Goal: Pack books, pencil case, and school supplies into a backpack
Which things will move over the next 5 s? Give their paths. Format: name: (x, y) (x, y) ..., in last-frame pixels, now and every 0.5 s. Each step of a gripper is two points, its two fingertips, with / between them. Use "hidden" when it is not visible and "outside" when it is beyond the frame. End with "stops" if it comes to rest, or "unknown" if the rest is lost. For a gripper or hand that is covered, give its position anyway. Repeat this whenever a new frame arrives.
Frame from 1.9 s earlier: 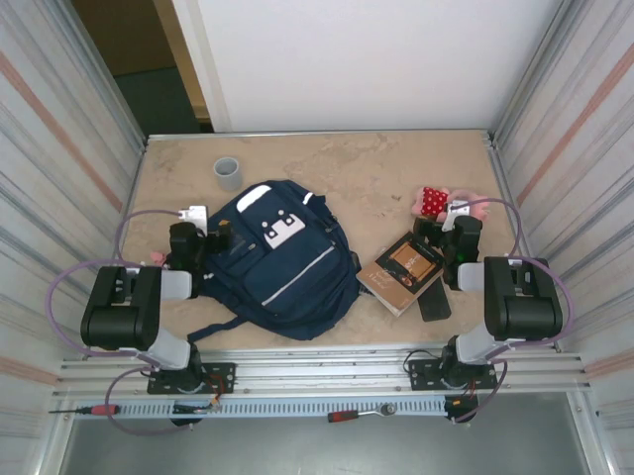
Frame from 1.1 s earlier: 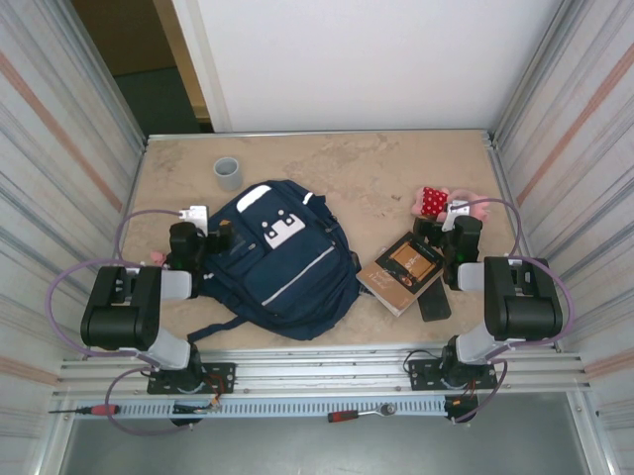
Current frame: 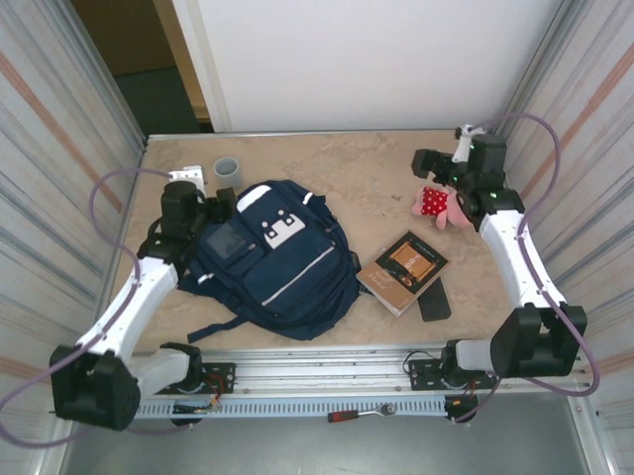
navy blue backpack: (277, 260) (277, 260) (275, 259) (269, 254) (268, 253) (268, 253) (266, 250) (263, 248) (260, 251) (260, 256) (260, 256)
brown and black book: (402, 273) (402, 273) (395, 272) (382, 265) (380, 264) (382, 262) (389, 250) (393, 242) stops
robot's left gripper: (197, 194)/(225, 190) (230, 275)/(241, 270) (232, 275)/(241, 271) (226, 249)/(240, 245) (261, 243)/(277, 259) (289, 264)/(298, 290) (294, 271)/(294, 272) (268, 248)/(269, 249) (252, 235)/(252, 236) stops
robot's right gripper: (420, 155)/(455, 161) (336, 257)/(364, 260) (319, 266)/(341, 270) (303, 275)/(329, 281) (337, 259)/(359, 271) (326, 268)/(345, 281) (334, 262)/(351, 277) (347, 244)/(366, 244) (333, 256)/(347, 242) (326, 243)/(334, 231) (329, 240)/(329, 238)

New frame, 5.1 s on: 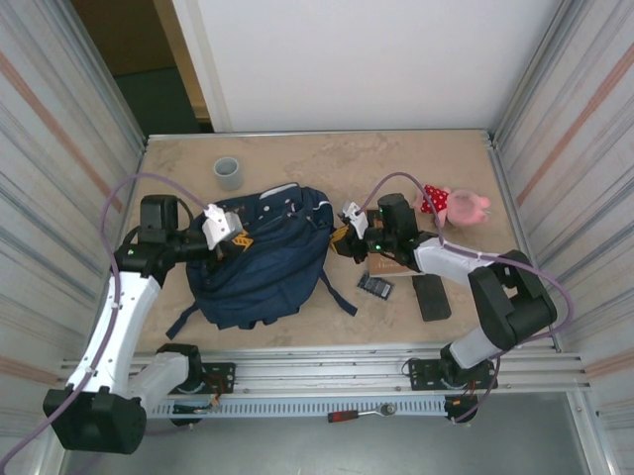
navy blue backpack: (260, 255) (259, 249) (259, 249) (260, 246) (260, 244) (259, 243) (259, 242) (262, 240) (266, 241) (270, 245) (280, 248)
robot's left gripper: (249, 239)/(250, 240) (245, 228)/(246, 228) (253, 230)/(253, 231) (253, 228)/(253, 228) (252, 227)/(253, 227) (254, 225)/(255, 225) (253, 221)/(253, 222) (266, 223)/(267, 223) (275, 223)/(275, 224) (277, 234)/(277, 234) (283, 239)/(284, 240)
robot's right gripper: (329, 240)/(330, 239) (327, 253)/(327, 251) (322, 262)/(322, 260) (320, 260)/(322, 255) (320, 255)/(320, 255) (311, 257)/(313, 254) (315, 255)/(316, 255) (318, 260)/(319, 260) (300, 266)/(306, 266) (306, 245)/(320, 254) (316, 248)/(316, 248)

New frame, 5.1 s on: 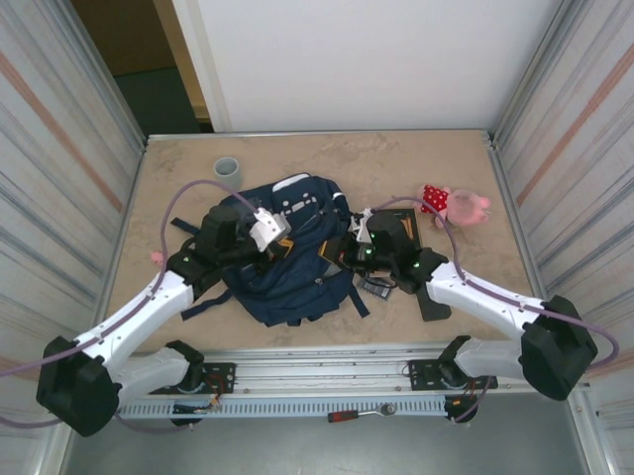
navy blue backpack: (282, 248) (293, 238) (293, 234) stops
robot's left gripper: (289, 240)/(290, 241) (296, 225)/(299, 228) (281, 232)/(294, 241) (292, 271)/(308, 276) (293, 266)/(310, 268) (294, 265)/(296, 265) (289, 263)/(289, 263) (299, 267)/(299, 267) (300, 269)/(300, 269) (273, 269)/(273, 269) (300, 269)/(312, 272)
robot's right gripper: (320, 250)/(321, 250) (324, 244)/(324, 245) (318, 238)/(318, 238) (314, 232)/(315, 232) (311, 233)/(312, 233) (313, 235)/(313, 236) (315, 236)/(316, 237) (307, 235)/(308, 235) (306, 238)/(310, 241) (321, 241)/(322, 241) (313, 240)/(313, 240)

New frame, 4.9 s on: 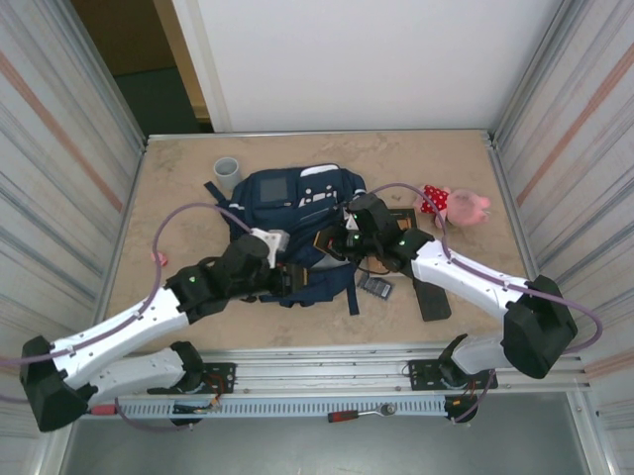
navy blue backpack: (295, 233) (293, 233) (293, 233) (293, 233) (295, 232) (299, 234) (305, 233) stops
robot's left gripper: (293, 272)/(303, 273) (291, 274)/(306, 276) (298, 268)/(298, 268) (299, 270)/(299, 270) (291, 267)/(291, 267) (279, 274)/(279, 274) (282, 273)/(282, 273) (267, 275)/(268, 275) (293, 279)/(309, 285) (285, 277)/(301, 279) (285, 275)/(285, 275)
robot's right gripper: (315, 241)/(316, 242) (310, 236)/(310, 236) (309, 233)/(309, 234) (310, 238)/(310, 238) (316, 237)/(316, 237) (316, 234)/(320, 237) (311, 233)/(312, 234) (336, 236)/(337, 236) (324, 232)/(325, 232) stops

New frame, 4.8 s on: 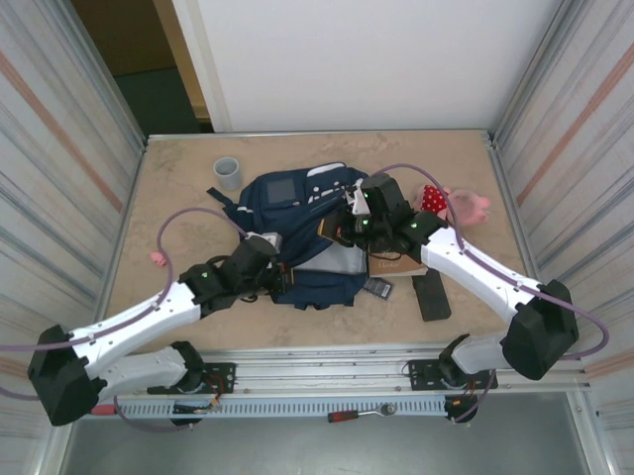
navy blue backpack: (306, 234) (305, 236) (306, 233) (307, 235) (309, 236) (312, 237) (318, 238) (322, 239) (326, 244) stops
robot's left gripper: (288, 274)/(289, 274) (294, 279)/(294, 279) (284, 279)/(284, 279) (281, 276)/(284, 276) (283, 281)/(292, 281) (282, 279)/(282, 279) (264, 292)/(275, 292) (261, 271)/(275, 284) (287, 268)/(295, 289) (295, 280)/(296, 282) (264, 260)/(264, 260)
robot's right gripper: (320, 229)/(320, 230) (311, 238)/(319, 242) (328, 238)/(329, 238) (328, 232)/(328, 233) (322, 233)/(323, 233) (323, 224)/(324, 225) (332, 199)/(333, 199) (338, 210)/(338, 210) (336, 218)/(336, 219) (346, 214)/(346, 214) (360, 196)/(360, 196)

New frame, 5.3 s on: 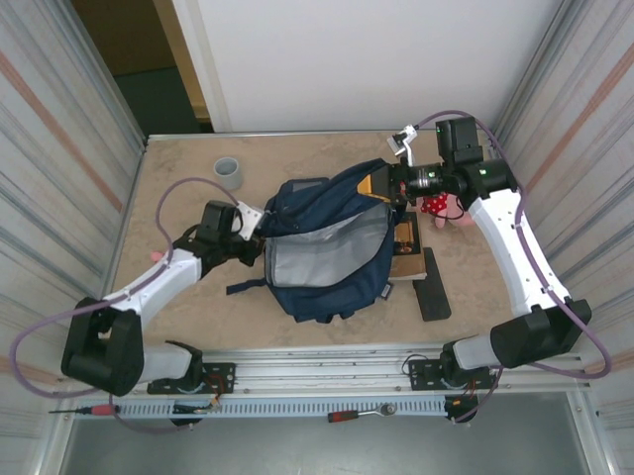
navy blue backpack: (328, 241) (309, 245) (290, 249) (277, 248) (280, 242) (281, 242) (283, 243) (278, 244) stops
robot's left gripper: (259, 242)/(260, 242) (229, 221)/(251, 223) (198, 214)/(221, 209) (199, 214)/(221, 208) (207, 222)/(229, 218) (256, 252)/(271, 248) (249, 262)/(264, 257) (231, 275)/(247, 268) (255, 239)/(272, 234) (344, 234)/(359, 232) (359, 249)/(373, 246)
robot's right gripper: (361, 187)/(361, 187) (353, 190)/(353, 190) (301, 206)/(302, 206) (279, 212)/(279, 212) (292, 238)/(302, 243) (311, 263)/(324, 271) (343, 239)/(360, 248) (316, 262)/(330, 265) (344, 227)/(361, 232) (421, 244)/(439, 253) (425, 266)/(426, 267)

